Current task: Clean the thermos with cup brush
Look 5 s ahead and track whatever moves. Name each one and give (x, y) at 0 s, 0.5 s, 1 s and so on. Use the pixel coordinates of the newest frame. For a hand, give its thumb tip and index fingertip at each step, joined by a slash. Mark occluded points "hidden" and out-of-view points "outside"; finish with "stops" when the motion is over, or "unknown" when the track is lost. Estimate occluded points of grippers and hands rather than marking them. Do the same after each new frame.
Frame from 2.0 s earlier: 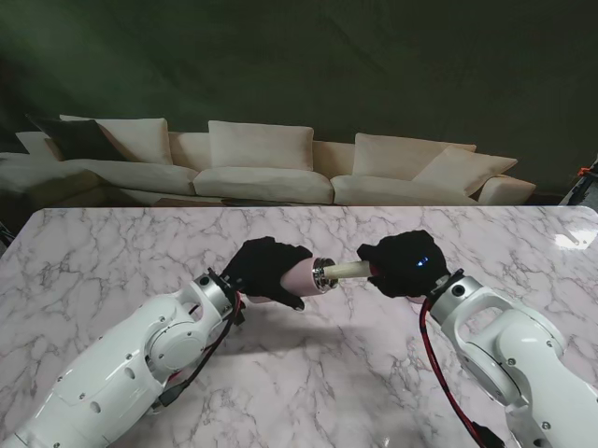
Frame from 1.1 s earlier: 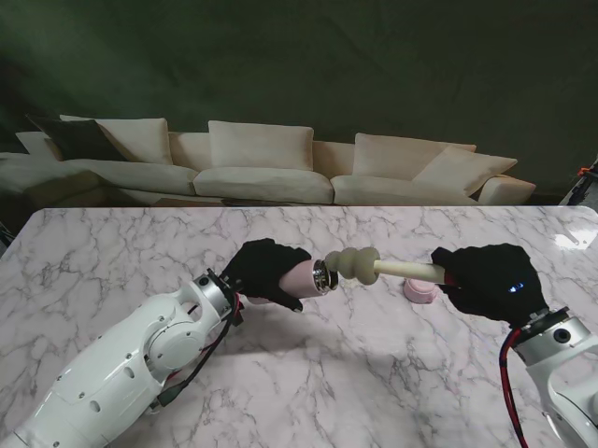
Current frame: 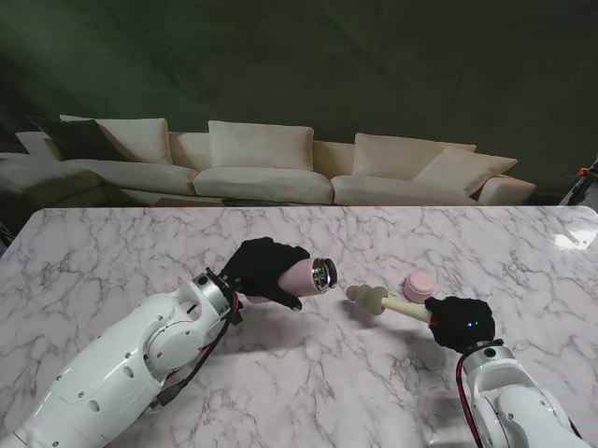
pink thermos lid: (420, 287) (420, 287) (420, 287) (420, 287) (420, 287) (420, 287) (420, 287) (420, 287) (421, 287) (430, 276) (397, 263)
sponge cup brush with cream and red handle: (404, 308) (403, 320) (403, 327) stops
right robot hand: (431, 326)/(428, 303) (428, 339)/(427, 317) (423, 346)/(429, 317) (424, 325)/(434, 292) (428, 284)/(437, 250) (419, 284)/(420, 242) (409, 296)/(412, 256) (407, 298)/(406, 265) (408, 299)/(406, 262) (415, 291)/(417, 256) (381, 281)/(384, 242)

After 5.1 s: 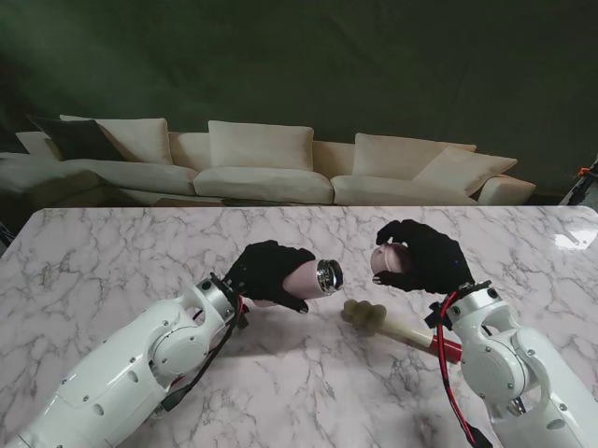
pink thermos lid: (392, 260) (356, 265) (348, 268) (342, 271) (341, 271) (339, 272) (339, 272) (338, 271) (338, 272) (340, 275) (342, 278)
right robot hand: (376, 279)/(378, 240) (341, 284)/(343, 245) (334, 286)/(336, 247) (328, 286)/(331, 249) (323, 277)/(325, 241) (318, 268)/(318, 233) (330, 279)/(321, 234) (348, 296)/(326, 237) (356, 305)/(327, 245) (357, 308)/(327, 254) (348, 303)/(331, 252)

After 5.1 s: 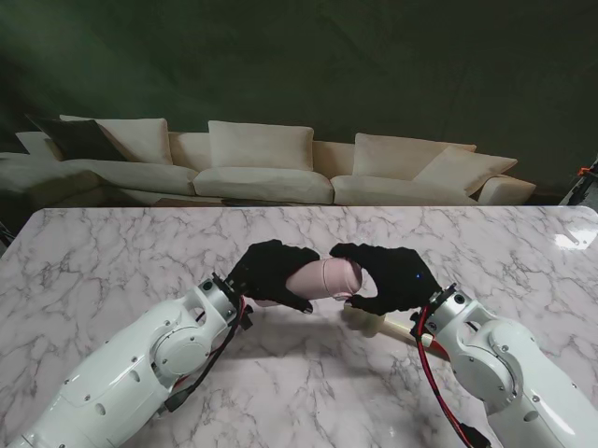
right robot hand: (347, 302)/(332, 252) (338, 306)/(335, 249) (337, 311)/(329, 237) (333, 295)/(329, 236) (333, 290)/(328, 230) (336, 302)/(326, 239) (329, 283)/(331, 215) (350, 305)/(323, 243) (342, 301)/(331, 252) (324, 289)/(336, 257) (336, 283)/(342, 234)

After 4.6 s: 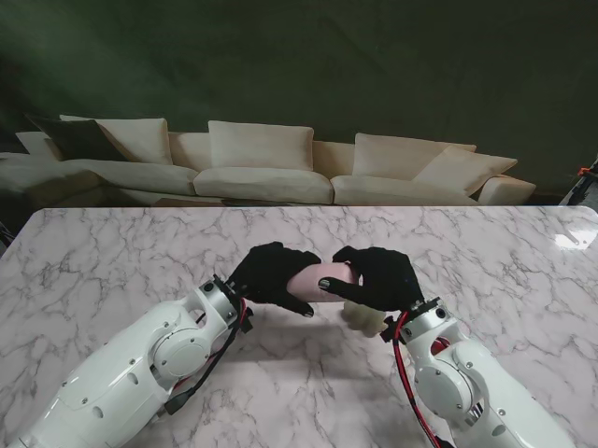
pink thermos body: (297, 286) (298, 284) (308, 279) (317, 276) (323, 278) (322, 282) (321, 284) (322, 287) stops
pink thermos lid: (341, 281) (340, 279) (348, 267) (355, 258) (358, 258) (353, 261) (345, 259) (345, 260) (347, 265) stops
left robot hand: (310, 315)/(320, 260) (311, 312)/(320, 258) (325, 305)/(326, 252) (338, 299)/(333, 248) (344, 300)/(337, 251) (342, 301)/(333, 253) (339, 299)/(328, 253) (339, 301)/(328, 254) (338, 305)/(330, 259) stops
right robot hand: (320, 283)/(335, 259) (341, 284)/(345, 225) (350, 281)/(357, 226) (361, 278)/(370, 226) (363, 279)/(369, 229) (356, 281)/(358, 231) (363, 281)/(369, 230) (375, 283)/(384, 233) (377, 284)/(386, 235) (376, 284)/(384, 239) (351, 286)/(352, 247)

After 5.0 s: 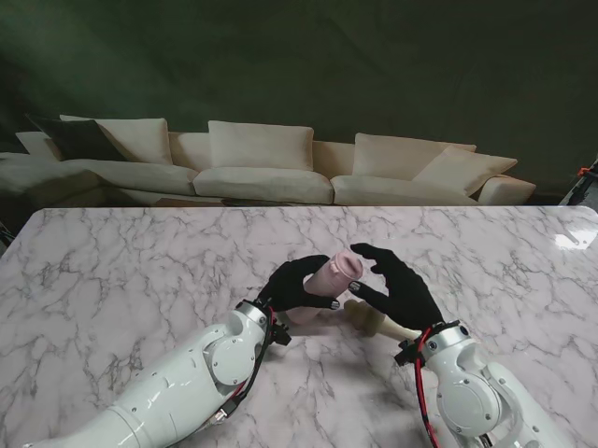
pink thermos body: (320, 291) (318, 291) (319, 289) (324, 286) (325, 287) (317, 288) (313, 287) (309, 289) stops
pink thermos lid: (347, 266) (343, 265) (341, 263) (346, 257) (345, 259) (328, 256) (319, 255) (312, 257) (308, 259) stops
left robot hand: (337, 305)/(330, 259) (337, 304)/(329, 256) (337, 301)/(328, 254) (341, 298)/(330, 251) (341, 299)/(330, 252) (330, 299)/(315, 252) (322, 299)/(305, 254) (318, 302)/(298, 259) (315, 303)/(294, 258) (307, 301)/(293, 255) (293, 299)/(290, 252)
right robot hand: (351, 286)/(352, 247) (343, 290)/(337, 247) (344, 292)/(333, 245) (363, 287)/(356, 238) (366, 287)/(360, 240) (367, 287)/(361, 239) (369, 287)/(364, 239) (370, 287)/(365, 240) (370, 287)/(365, 240) (372, 287)/(367, 240) (374, 287)/(371, 240)

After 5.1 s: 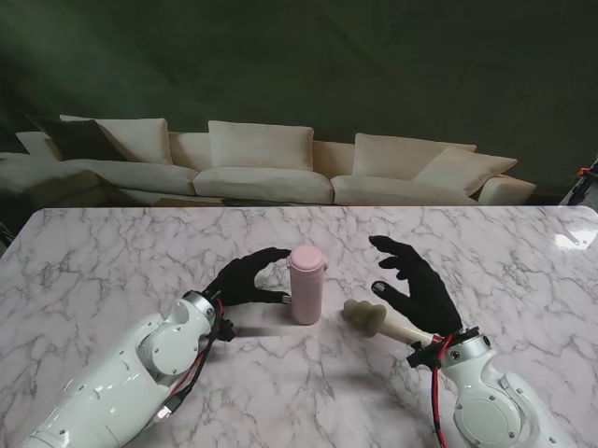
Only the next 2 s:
left robot hand: (289, 299)/(290, 252) (233, 262)/(234, 239) (247, 244)/(253, 206) (258, 257)/(262, 233) (252, 263)/(256, 242)
right robot hand: (375, 287)/(371, 240) (385, 278)/(376, 240) (368, 257)/(355, 220) (361, 258)/(350, 230) (361, 261)/(351, 236)

